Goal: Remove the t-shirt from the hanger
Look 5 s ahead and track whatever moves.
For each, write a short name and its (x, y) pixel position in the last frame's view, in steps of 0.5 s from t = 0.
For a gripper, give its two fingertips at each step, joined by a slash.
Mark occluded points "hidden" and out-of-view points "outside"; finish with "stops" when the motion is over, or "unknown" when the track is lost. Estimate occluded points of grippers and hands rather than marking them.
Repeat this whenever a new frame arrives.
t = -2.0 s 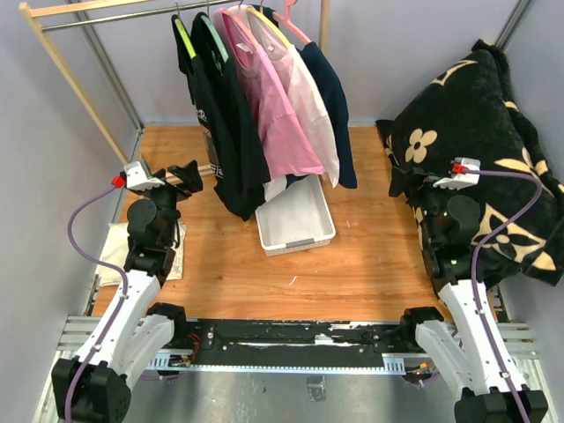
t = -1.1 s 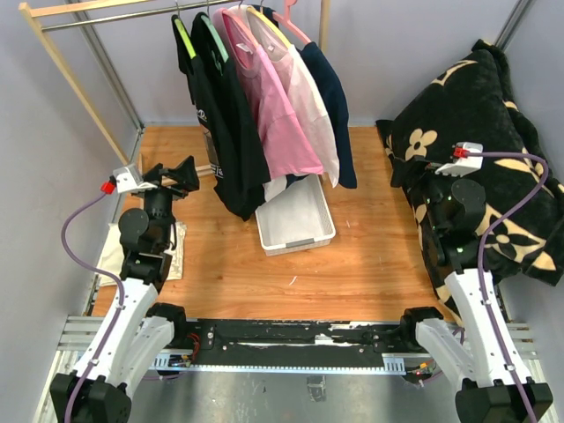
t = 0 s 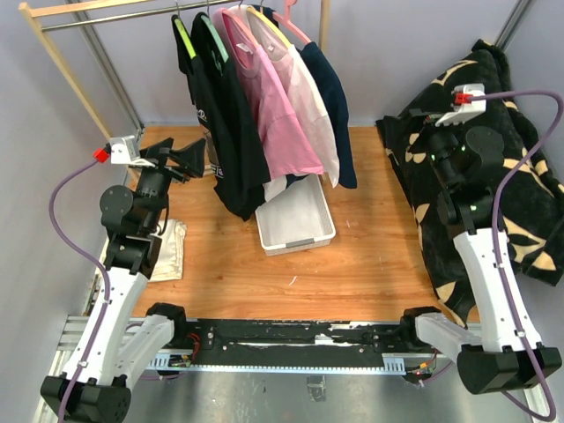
navy t-shirt: (316, 110) (316, 110) (316, 110) (316, 110) (316, 110) (316, 109) (320, 108) (323, 106) (326, 101) (323, 102) (329, 106)
pink plastic hanger: (295, 41) (295, 41) (295, 41) (295, 41) (295, 41) (295, 40) (297, 40) (302, 40) (305, 37) (302, 40) (311, 46)
robot's left gripper: (172, 139)/(202, 138) (179, 142)/(209, 143) (182, 140)/(212, 144) stops
robot's right gripper: (386, 116)/(422, 114) (360, 90)/(397, 80) (340, 75)/(368, 63) (327, 68)/(347, 59) (319, 73)/(333, 67) (323, 71)/(331, 67) (326, 70)/(329, 69) (335, 63)/(338, 62) (337, 55)/(340, 53) (335, 60)/(338, 58) (342, 64)/(345, 63)

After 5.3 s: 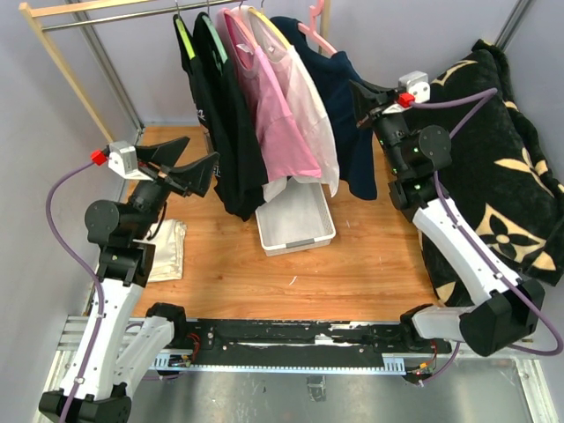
navy t-shirt: (333, 108) (344, 112) (355, 114) (366, 111) (379, 110) (398, 127) (390, 164) (387, 174) (386, 182) (383, 189) (382, 189)
pink plastic hanger: (317, 50) (334, 57) (349, 58) (369, 50) (392, 37) (415, 58) (401, 100) (400, 112) (403, 123) (401, 134) (398, 137)
white plastic basket: (293, 209) (296, 213) (299, 215) (302, 223) (302, 228) stops
robot's left gripper: (188, 138)/(216, 152) (194, 137)/(219, 159) (195, 138)/(220, 159) (195, 138)/(220, 160) (197, 137)/(222, 158) (203, 131)/(226, 150) (208, 129)/(229, 151) (249, 117)/(272, 138) (313, 107)/(344, 125) (352, 103)/(385, 117) (362, 114)/(393, 126)
robot's right gripper: (352, 79)/(355, 77) (377, 94)/(381, 92) (397, 100)/(401, 98) (419, 98)/(423, 97) (448, 96)/(453, 95) (464, 118)/(469, 116) (445, 156)/(450, 154) (433, 161)/(438, 160) (441, 173)/(445, 172) (437, 183)/(441, 183) (434, 185)/(438, 183)

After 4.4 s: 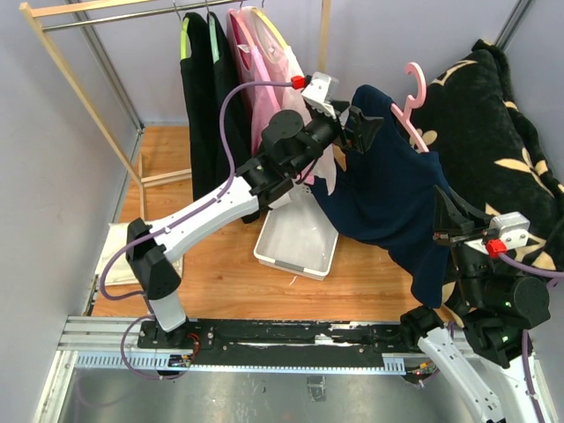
navy t-shirt: (383, 189) (383, 189) (382, 189) (376, 185) (370, 181) (371, 176) (366, 176) (366, 178) (372, 186) (371, 169) (367, 164)
pink plastic hanger: (402, 134) (399, 136) (397, 137) (392, 137) (388, 136) (390, 133) (383, 133) (379, 134) (382, 130) (377, 109) (370, 104)
robot's left gripper: (349, 103)/(382, 117) (361, 112)/(393, 124) (381, 119)/(386, 121) (390, 133)/(390, 133) (376, 126)/(389, 139) (363, 108)/(387, 135) (377, 99)/(400, 126) (386, 108)/(389, 110) (388, 102)/(392, 105) (379, 77)/(383, 81) (371, 75)/(375, 78)
robot's right gripper: (437, 182)/(441, 181) (435, 184)/(439, 183) (433, 185)/(437, 184) (420, 183)/(424, 183) (415, 184)/(419, 183) (416, 183)/(419, 182) (410, 183)/(414, 182) (408, 184)/(412, 183) (412, 188)/(441, 179) (409, 197)/(435, 189) (417, 201)/(427, 199)

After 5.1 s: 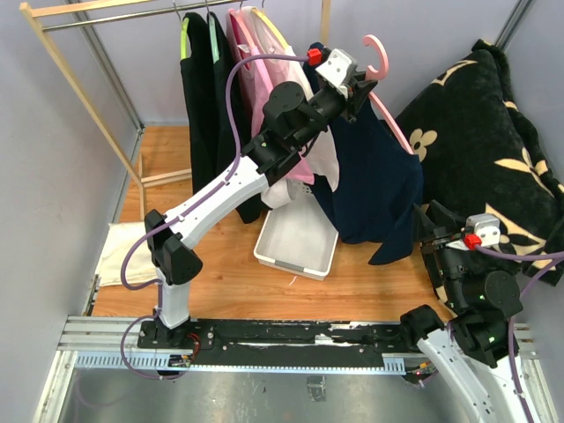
navy t-shirt: (367, 164) (367, 164) (367, 164) (368, 164) (364, 154) (349, 162) (347, 167) (347, 171) (347, 175) (348, 175) (351, 168)
pink plastic hanger: (370, 105) (371, 106) (371, 106) (371, 106) (370, 96) (370, 107) (371, 118) (372, 128) (373, 137) (376, 138) (386, 138)
robot's left gripper: (371, 75)/(375, 78) (372, 76)/(376, 79) (371, 75)/(375, 78) (372, 75)/(376, 79) (368, 58)/(372, 61) (370, 72)/(374, 75) (373, 95)/(377, 97) (376, 101)/(379, 104) (378, 105)/(381, 109) (379, 105)/(383, 108) (370, 97)/(390, 118)
robot's right gripper: (414, 202)/(430, 198) (411, 201)/(427, 198) (413, 201)/(433, 196) (415, 191)/(416, 191) (419, 204)/(420, 204) (413, 206)/(433, 203) (428, 188)/(456, 181) (399, 181)/(426, 172) (401, 181)/(413, 177) (405, 180)/(407, 180) (414, 183)/(416, 183)

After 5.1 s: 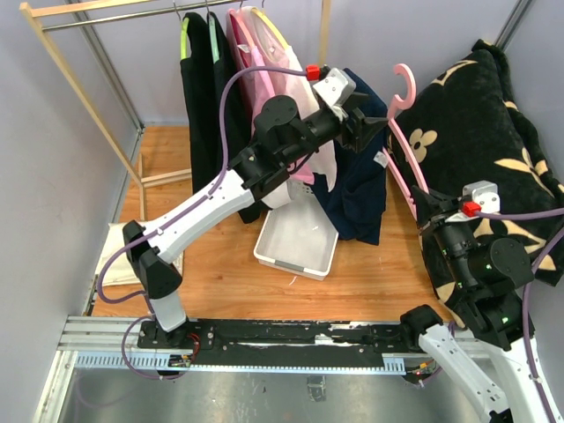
navy t-shirt: (352, 167) (352, 167) (352, 167) (354, 165) (353, 164) (355, 165) (347, 125) (334, 116) (323, 131) (313, 147) (310, 181)
pink plastic hanger: (388, 138) (390, 140) (391, 141) (409, 139) (421, 146) (456, 145) (475, 143) (479, 142) (474, 142) (467, 143) (451, 141)
robot's left gripper: (368, 97)/(388, 119) (371, 113)/(390, 135) (381, 124)/(382, 125) (381, 89)/(382, 90) (366, 80)/(367, 80) (375, 88)/(376, 88) (372, 36)/(372, 37) outside (307, 2)/(308, 3) (328, 30)/(328, 31) (319, 101)/(320, 102)
robot's right gripper: (415, 184)/(417, 183) (418, 185)/(420, 185) (420, 186)/(422, 186) (433, 192)/(435, 192) (452, 212)/(455, 211) (474, 214)/(477, 214) (489, 211)/(491, 211) (488, 209)/(491, 209) (484, 208)/(486, 208) (477, 207)/(479, 207) (463, 200)/(465, 200)

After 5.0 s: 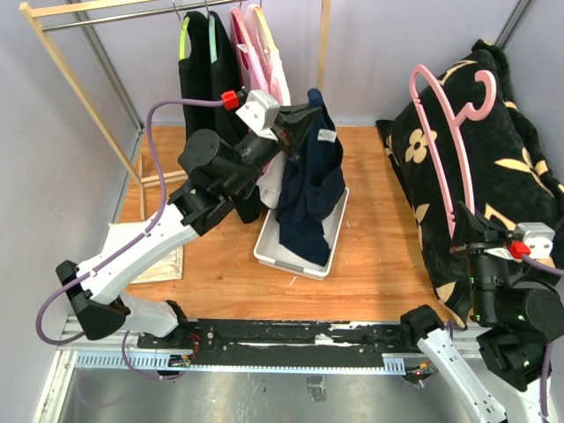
navy t-shirt: (310, 183) (309, 210) (304, 220) (307, 225) (307, 229) stops
pink plastic hanger: (449, 141) (421, 139) (405, 132) (398, 126) (388, 115) (372, 103) (347, 85) (324, 62) (309, 39) (294, 38) (288, 38)
robot's left gripper: (318, 104)/(319, 104) (294, 157)/(295, 157) (297, 186)/(297, 186) (313, 221)/(313, 221) (324, 241)/(324, 241) (323, 243)/(325, 244) (312, 233)/(334, 246) (297, 223)/(319, 237) (282, 225)/(304, 238) (270, 219)/(292, 233) (259, 213)/(282, 228)
robot's right gripper: (461, 200)/(464, 200) (438, 191)/(441, 190) (425, 181)/(427, 181) (421, 175)/(423, 175) (412, 168)/(414, 167) (402, 157)/(404, 156) (381, 131)/(383, 130) (358, 106)/(360, 105) (346, 78)/(348, 78) (329, 71)/(330, 70) (322, 70)/(324, 70)

